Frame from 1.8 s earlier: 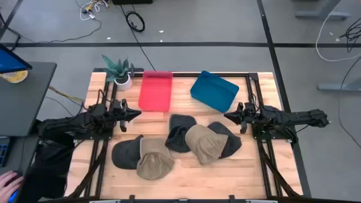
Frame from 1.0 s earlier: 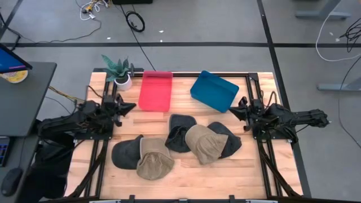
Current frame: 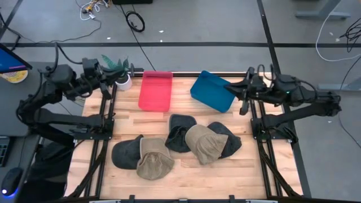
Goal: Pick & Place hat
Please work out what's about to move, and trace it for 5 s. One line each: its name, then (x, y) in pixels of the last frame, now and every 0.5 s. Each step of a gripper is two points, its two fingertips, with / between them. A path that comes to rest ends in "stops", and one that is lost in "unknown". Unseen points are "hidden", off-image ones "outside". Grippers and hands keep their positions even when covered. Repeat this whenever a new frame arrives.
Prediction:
tan baseball cap: (155, 159) (155, 159) (155, 159) (155, 159) (155, 159) (155, 159) (154, 160) (156, 160) (164, 148) (169, 125) (170, 102)
robot's left gripper: (126, 70)/(126, 70) (133, 86)/(133, 86) (135, 102)/(139, 105) (130, 118)/(139, 122) (135, 133)/(145, 137) (138, 146)/(149, 148) (143, 147)/(147, 148) (148, 147)/(148, 147) (155, 136)/(155, 136) (162, 110)/(162, 111) (158, 92)/(158, 92)
robot's right gripper: (222, 87)/(223, 86) (222, 89)/(222, 85) (217, 92)/(217, 90) stops

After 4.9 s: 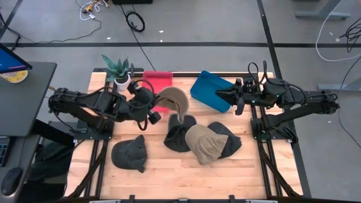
tan baseball cap: (171, 104) (164, 95) (164, 84) (174, 71) (180, 63) (180, 62) (181, 60) (183, 65) (186, 72) (184, 76) (184, 80)
robot's left gripper: (159, 94)/(159, 95) (151, 84)/(152, 85) (152, 85)/(152, 85) (160, 69)/(161, 69) (162, 58)/(163, 58) (163, 59)/(164, 59) (163, 58)/(165, 59) (158, 55)/(167, 62) (163, 63)/(170, 72) (171, 59)/(176, 68) (179, 70)/(183, 79)
robot's right gripper: (215, 93)/(215, 92) (213, 89)/(213, 88) (203, 88)/(204, 85) (213, 75)/(213, 63) (191, 71)/(197, 60) (189, 61)/(194, 56) (193, 56)/(193, 56) (196, 57)/(196, 57) (196, 65)/(196, 65) (194, 68)/(194, 68) (193, 72)/(193, 71)

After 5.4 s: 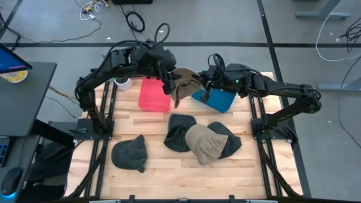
tan baseball cap: (184, 84) (182, 83) (169, 80) (161, 79) (161, 81) (158, 82) (159, 78) (157, 78) (152, 80) (153, 80) (155, 82)
robot's left gripper: (179, 72)/(181, 77) (180, 73)/(180, 74) (170, 70)/(170, 70) (160, 77)/(160, 77) (158, 80)/(158, 81) (155, 79)/(156, 79) (153, 78)/(153, 78) (149, 76)/(149, 76) (147, 78)/(148, 78) (150, 78)/(150, 78) (155, 82)/(155, 82)
robot's right gripper: (192, 75)/(193, 75) (191, 78)/(192, 77) (192, 85)/(196, 76) (198, 85)/(203, 75) (200, 86)/(204, 79) (197, 86)/(199, 83) (194, 85)/(195, 83) stops

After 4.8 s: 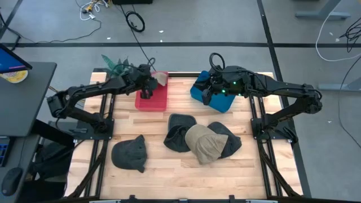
tan baseball cap: (155, 81) (155, 84) (155, 86) (154, 88) (154, 91) stops
robot's left gripper: (153, 79)/(153, 79) (155, 84)/(155, 84) (157, 88)/(157, 90) (155, 95)/(156, 102) (153, 92)/(155, 100) (165, 91)/(167, 97) (176, 101)/(177, 109) (180, 104)/(180, 112) (183, 102)/(184, 109) (185, 100)/(186, 108) (187, 101)/(186, 110)
robot's right gripper: (194, 85)/(195, 83) (194, 85)/(195, 83) (194, 85)/(195, 83) (194, 86)/(196, 84) (198, 91)/(199, 89) (219, 127)/(224, 122) (222, 151)/(230, 147) (218, 150)/(225, 148) (213, 149)/(217, 147) (213, 148)/(213, 148) (215, 135)/(215, 135)

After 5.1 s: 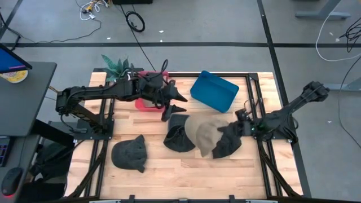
tan baseball cap: (205, 133) (213, 118) (218, 113) (216, 116) (215, 115) (215, 107) (216, 98) (203, 89) (182, 79) (160, 70) (156, 78)
robot's left gripper: (187, 102)/(186, 111) (191, 96)/(190, 106) (191, 91)/(191, 101) (197, 96)/(196, 106) (201, 100)/(200, 108) (200, 106)/(200, 107) (199, 101)/(199, 101) (177, 72)/(178, 72) (145, 59)/(145, 59) (143, 72)/(143, 72) (133, 84)/(133, 84)
robot's right gripper: (218, 129)/(218, 129) (235, 110)/(235, 110) (241, 109)/(241, 109) (237, 110)/(237, 110) (234, 112)/(234, 112) (234, 115)/(234, 115) (241, 113)/(232, 114) (244, 113)/(228, 114) (223, 114)/(217, 114) (219, 111)/(215, 111) (219, 111)/(215, 111)

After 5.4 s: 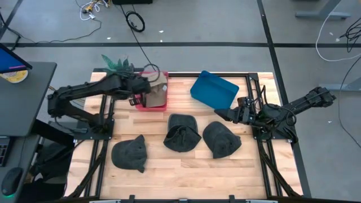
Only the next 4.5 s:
tan baseball cap: (153, 85) (151, 90) (151, 90) (152, 91) (152, 91) (153, 91) stops
robot's left gripper: (135, 82)/(135, 82) (138, 88)/(138, 89) (142, 90)/(142, 90) (144, 87)/(144, 88) (147, 95)/(147, 96) (153, 101)/(152, 108) (154, 102)/(154, 110) (156, 95)/(157, 103) (159, 94)/(159, 102) (155, 96)/(155, 104)

